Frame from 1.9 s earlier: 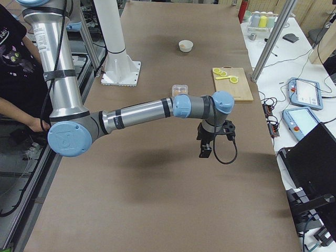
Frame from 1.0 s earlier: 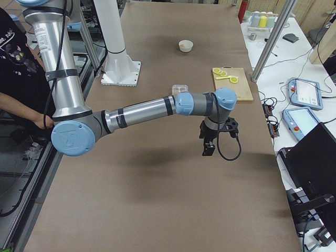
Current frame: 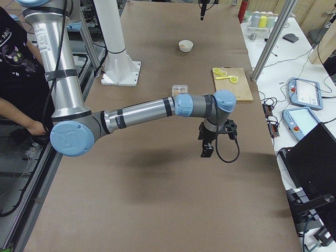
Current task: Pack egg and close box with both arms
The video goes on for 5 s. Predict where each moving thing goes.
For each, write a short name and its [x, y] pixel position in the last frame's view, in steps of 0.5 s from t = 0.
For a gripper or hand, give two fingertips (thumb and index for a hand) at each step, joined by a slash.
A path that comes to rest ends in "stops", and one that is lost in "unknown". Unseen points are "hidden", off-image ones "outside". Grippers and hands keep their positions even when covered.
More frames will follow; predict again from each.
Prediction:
human hand on the left: [46, 131]/[43, 135] [49, 124]/[47, 129] [53, 118]/[50, 123] [56, 111]/[53, 117] outside outside outside outside outside [58, 116]/[55, 121] [57, 120]/[54, 126]
robot's left gripper: [203, 18]/[201, 23] [195, 30]/[192, 34] [191, 36]/[188, 41] [189, 40]/[185, 44] [187, 42]/[183, 45] [186, 42]/[182, 46] [184, 44]/[180, 47] stops

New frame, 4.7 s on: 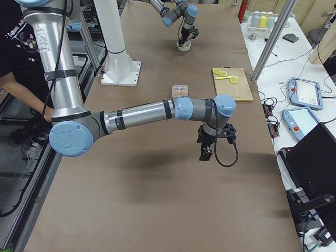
brown egg: [183, 46] [186, 44] [189, 42] [189, 50] [187, 59] [186, 67] [188, 73] [188, 76] [186, 78] [183, 81] [180, 84]
human hand on the left: [58, 116]/[55, 121] [56, 123]/[53, 128] [55, 129]/[51, 134] [55, 130]/[51, 136] [54, 131]/[50, 137] [54, 132]/[50, 138] [54, 132]/[49, 139] [54, 132]/[49, 139] [54, 131]/[50, 138] stops
robot's left gripper: [183, 46]/[180, 48] [185, 43]/[182, 45] [190, 42]/[188, 44] [190, 46]/[188, 48] [188, 58]/[187, 59] [187, 68]/[186, 69] [188, 74]/[187, 75] [189, 78]/[188, 79] [186, 81]/[185, 82] [182, 83]/[181, 84] [181, 84]/[180, 85]

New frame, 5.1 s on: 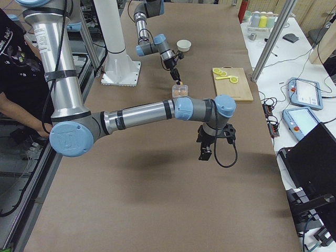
human hand on the left: [55, 130]/[51, 136] [55, 130]/[51, 136] [56, 131]/[51, 137] [55, 131]/[51, 137] [53, 132]/[49, 138] [52, 132]/[48, 138] [66, 112]/[62, 117] [73, 101]/[69, 105] [70, 103]/[65, 108] [64, 113]/[59, 117] [57, 124]/[53, 129]
robot's left gripper: [181, 84]/[179, 85] [180, 82]/[178, 85] [185, 79]/[182, 82] [197, 66]/[195, 68] [209, 41]/[207, 42] [212, 16]/[210, 18] [208, 10]/[206, 13] [208, 7]/[206, 10] stops
robot's right gripper: [198, 143]/[201, 160] [199, 143]/[201, 159] [199, 143]/[201, 159] [200, 140]/[203, 156] [202, 127]/[207, 142] [198, 112]/[205, 125] [189, 102]/[197, 115] [183, 107]/[189, 114] [183, 100]/[188, 106] [181, 95]/[186, 100] [180, 90]/[185, 94]

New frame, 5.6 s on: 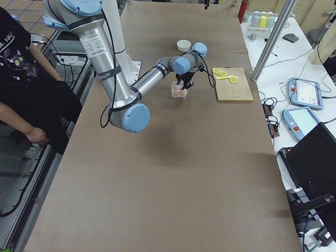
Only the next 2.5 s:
human hand on the left: [48, 139]/[44, 144] [62, 119]/[57, 123] [73, 100]/[70, 104] [62, 107]/[58, 112] [61, 115]/[57, 119] [48, 138]/[44, 143]
robot's left gripper: [208, 7]/[206, 10] [208, 7]/[206, 10] [208, 8]/[206, 10] [208, 4]/[207, 6] outside/[206, 2] outside/[205, 1]
robot's right gripper: [179, 86]/[183, 91] [180, 85]/[185, 91] [195, 92]/[203, 103] [208, 114]/[215, 127] [207, 127]/[211, 142] [206, 128]/[209, 144]

